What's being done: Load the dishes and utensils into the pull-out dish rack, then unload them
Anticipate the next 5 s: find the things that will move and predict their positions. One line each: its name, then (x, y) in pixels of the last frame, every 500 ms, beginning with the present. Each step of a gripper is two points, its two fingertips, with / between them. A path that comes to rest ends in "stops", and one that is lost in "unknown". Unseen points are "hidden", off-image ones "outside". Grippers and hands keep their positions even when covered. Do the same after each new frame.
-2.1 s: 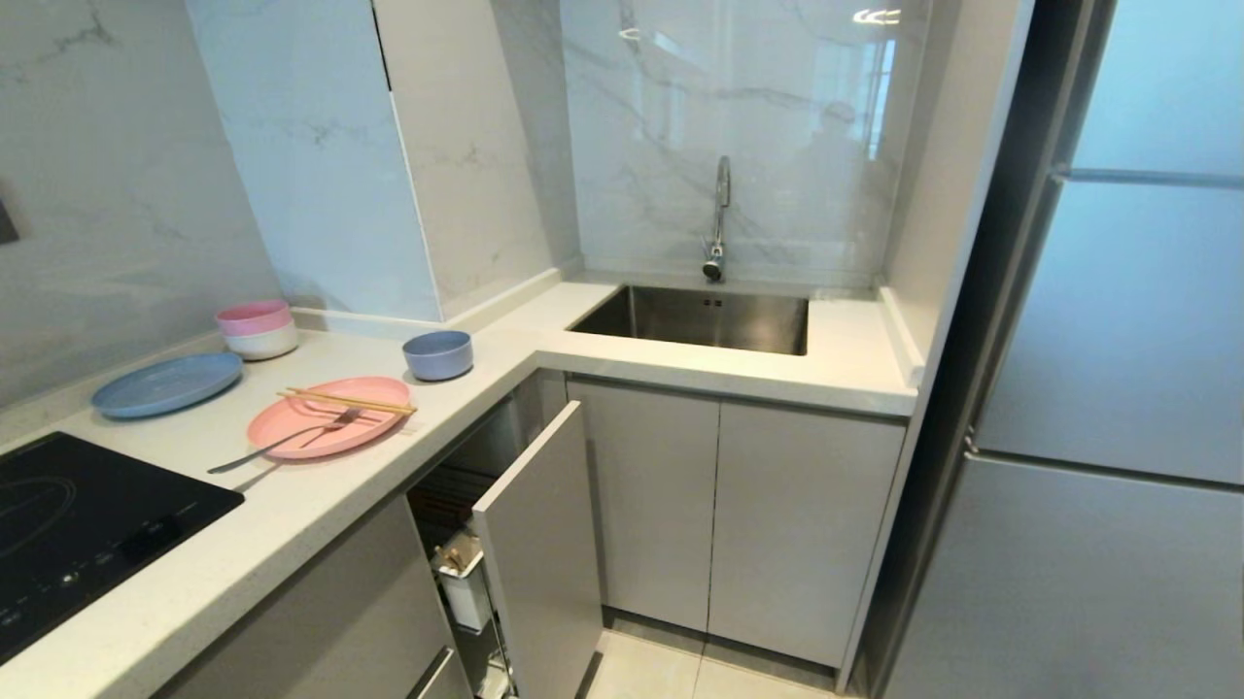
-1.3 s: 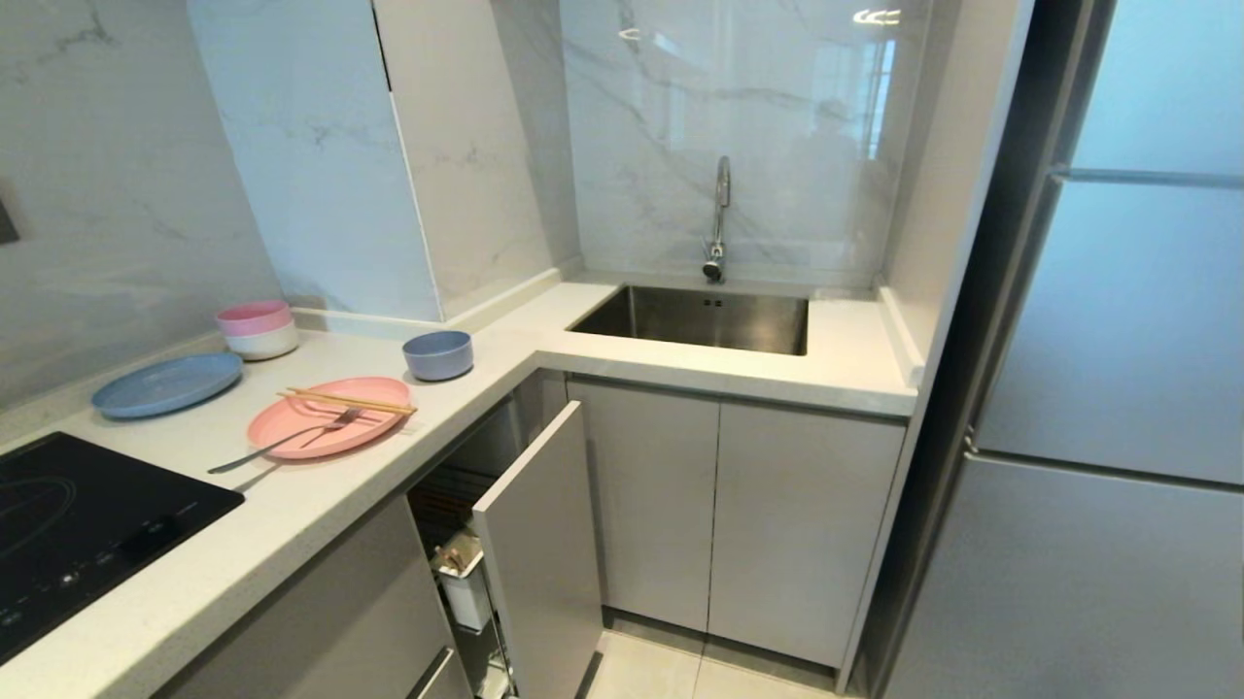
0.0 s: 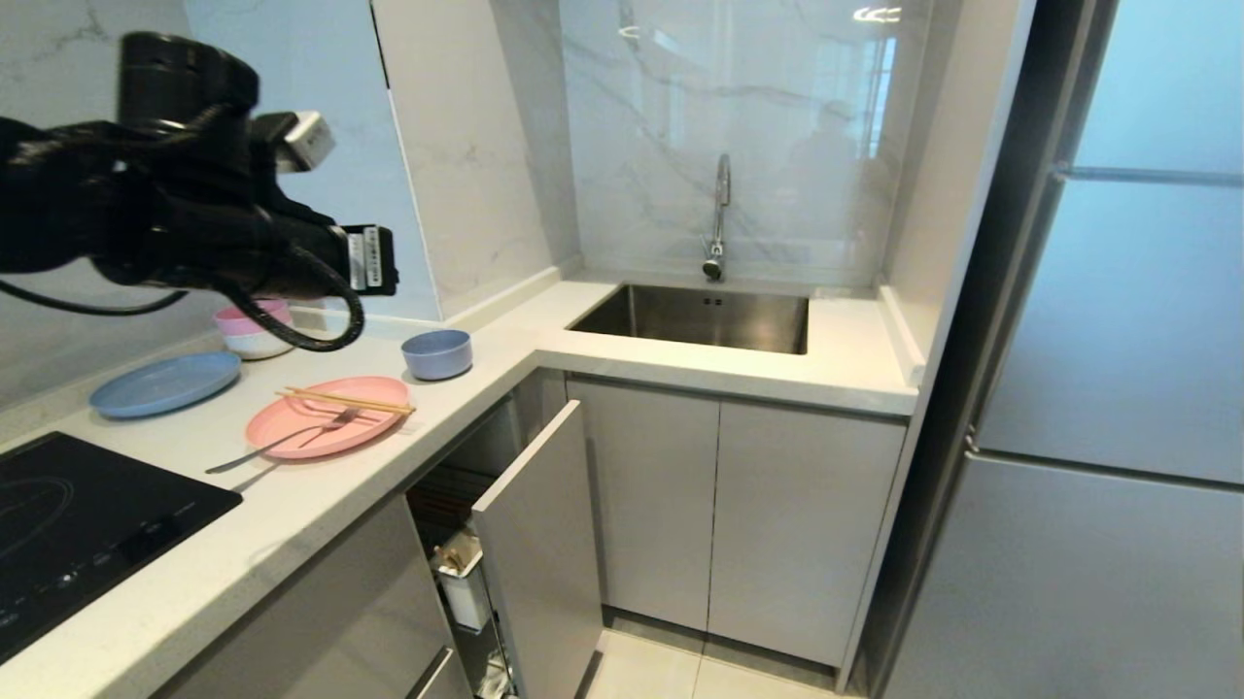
pull-out dish rack drawer: (521, 563) (521, 563) (521, 563) (521, 563) (521, 563) (521, 563) (529, 565) (538, 568) (545, 571) (551, 574) (557, 577)
robot's left gripper: (387, 277)/(389, 277) (465, 344)/(466, 344) (498, 410)/(499, 410) (495, 434)/(532, 439) (496, 450)/(550, 459) (504, 469)/(563, 480) (516, 478)/(578, 492) (530, 487)/(594, 500) (538, 485)/(604, 499) (553, 486)/(622, 501) (574, 497)/(643, 516)

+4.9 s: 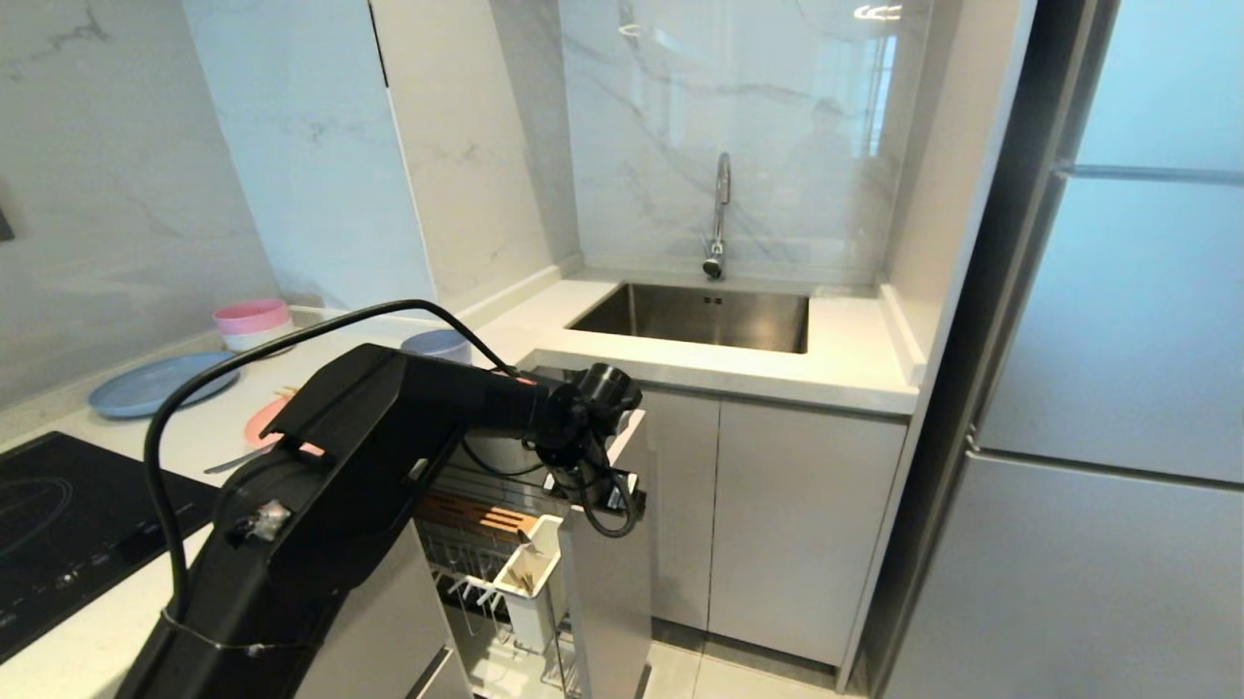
pull-out dish rack drawer: (556, 577) (562, 579) (568, 582) (574, 585) stops
robot's left gripper: (571, 494)/(639, 513) (592, 512)/(662, 536) (610, 529)/(682, 557) (630, 543)/(705, 571) (650, 552)/(728, 579) (662, 560)/(742, 588) (647, 545)/(725, 575) (640, 527)/(700, 550) (665, 497)/(667, 497) (653, 431)/(656, 432) (556, 297)/(559, 298)

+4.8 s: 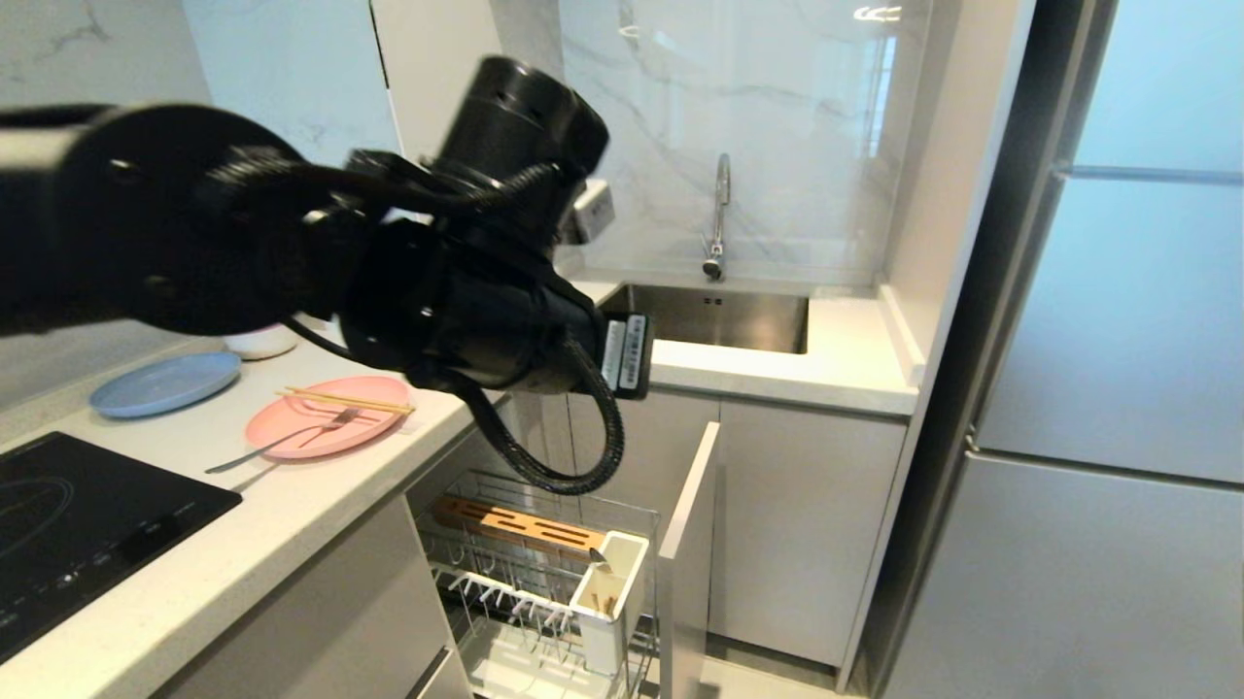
pull-out dish rack drawer: (581, 586) (581, 586) (581, 586) (581, 586) (581, 586) (581, 586) (581, 586) (580, 581) (577, 573) (570, 549) (556, 518)
blue bowl: hidden (437, 353) (437, 353) (437, 353) (437, 353) (437, 353) (437, 352) (432, 345) (424, 334) (400, 300) (371, 264)
robot's left gripper: (613, 359)/(615, 359) (410, 196)/(413, 195) outside outside outside outside stops

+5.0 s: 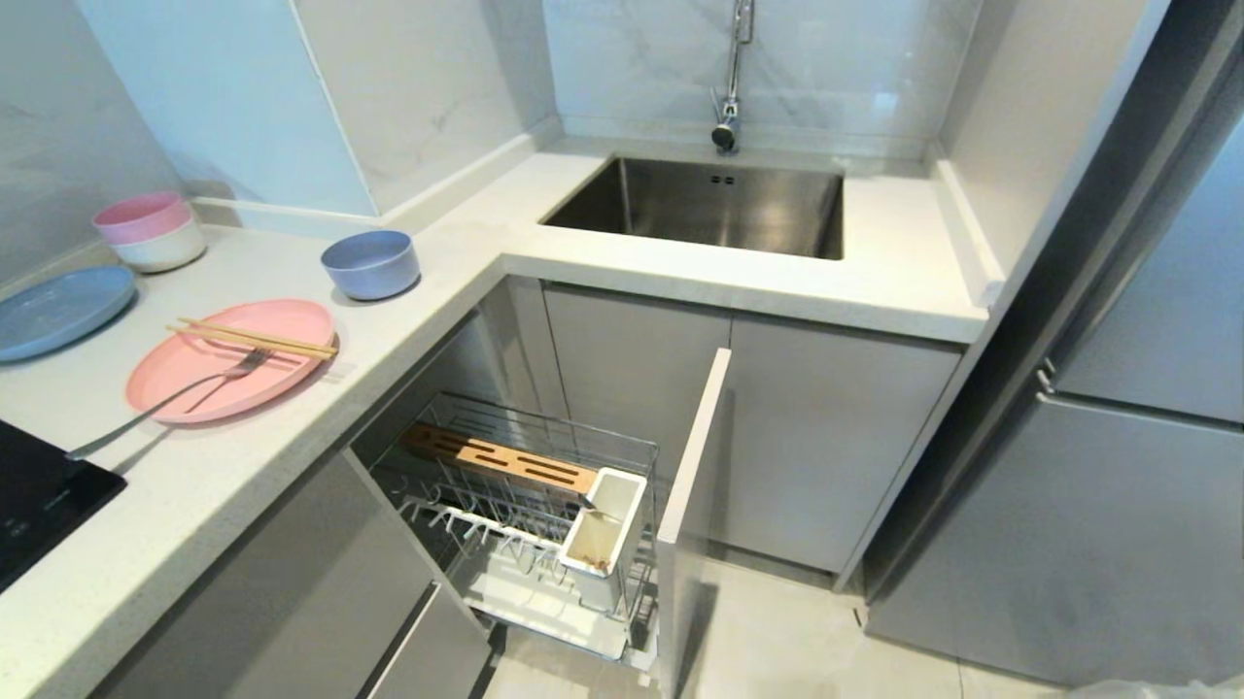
pull-out dish rack drawer: (556, 518) (545, 494) (533, 470) (527, 458) stops
blue bowl: (371, 264) (322, 221) (272, 178) (246, 157) (236, 150) stops
robot's left gripper: outside outside outside outside outside outside outside (236, 31)/(239, 29) (235, 71)/(238, 70) (209, 93)/(274, 64) (223, 121)/(318, 91)

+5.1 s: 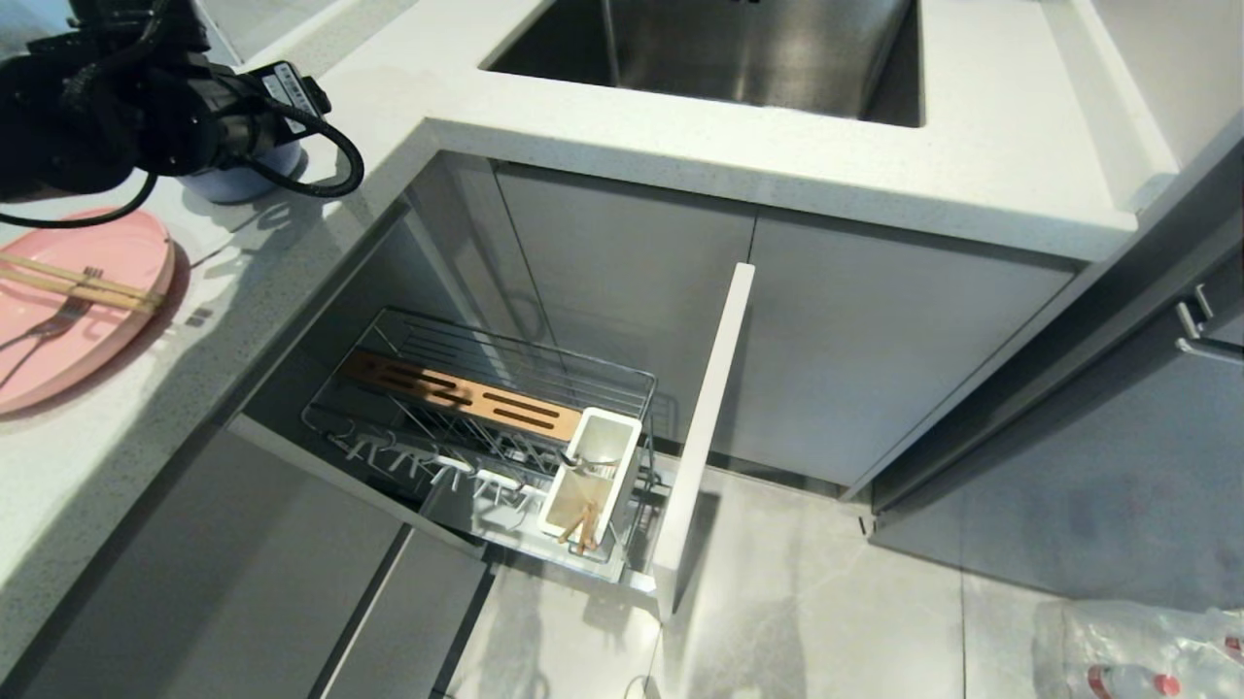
blue bowl: (229, 146) (224, 149) (206, 154) (193, 147) (142, 85) (249, 53) (420, 50) (508, 215) (542, 297) (543, 315) (544, 333)
robot's left gripper: (223, 129)/(323, 101) (222, 142)/(330, 114) (247, 135)/(301, 120) (255, 112)/(261, 110) (194, 22)/(201, 20) outside outside (540, 145)/(543, 140) (566, 244)/(569, 241) (557, 271)/(559, 268) (557, 291)/(559, 288)

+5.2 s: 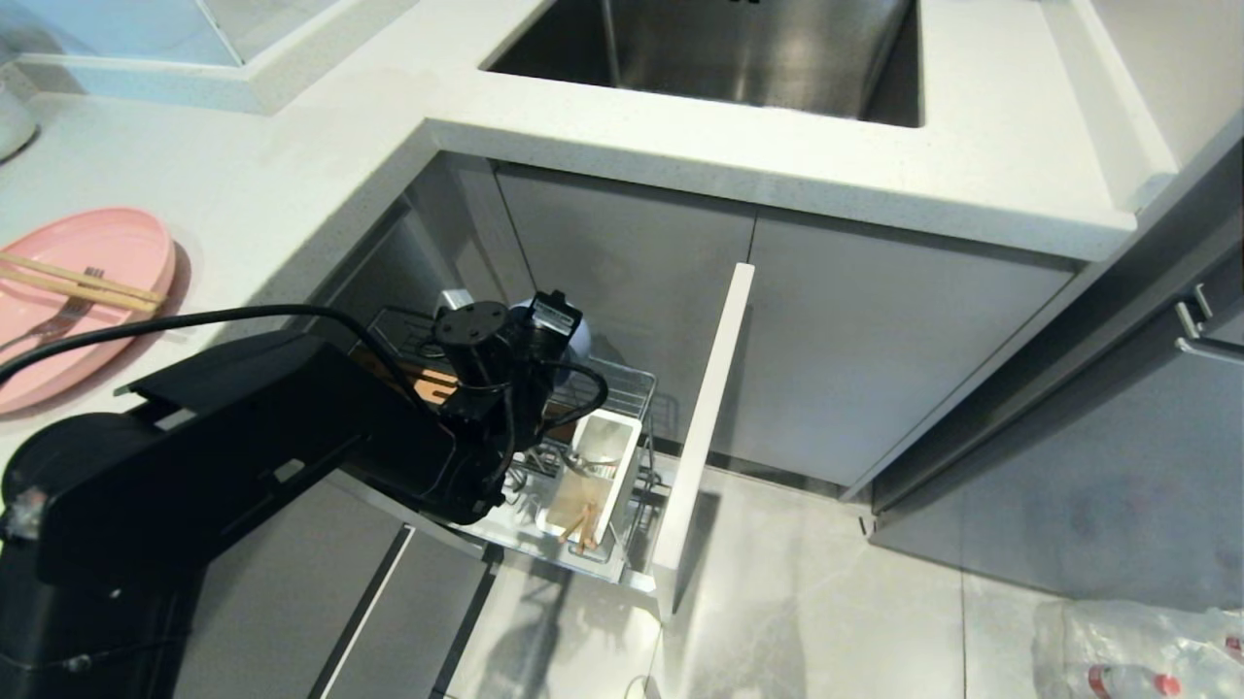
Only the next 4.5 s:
blue bowl: (544, 340) (548, 342) (552, 344) (553, 352) stops
robot's left gripper: (558, 296)/(560, 294) (557, 298)/(558, 295) (557, 301)/(558, 298) (560, 311)/(561, 309) (560, 320)/(561, 317) (560, 325)/(561, 322) (559, 333)/(564, 315) (553, 348)/(565, 304) (542, 339)/(561, 277) (530, 333)/(547, 290)

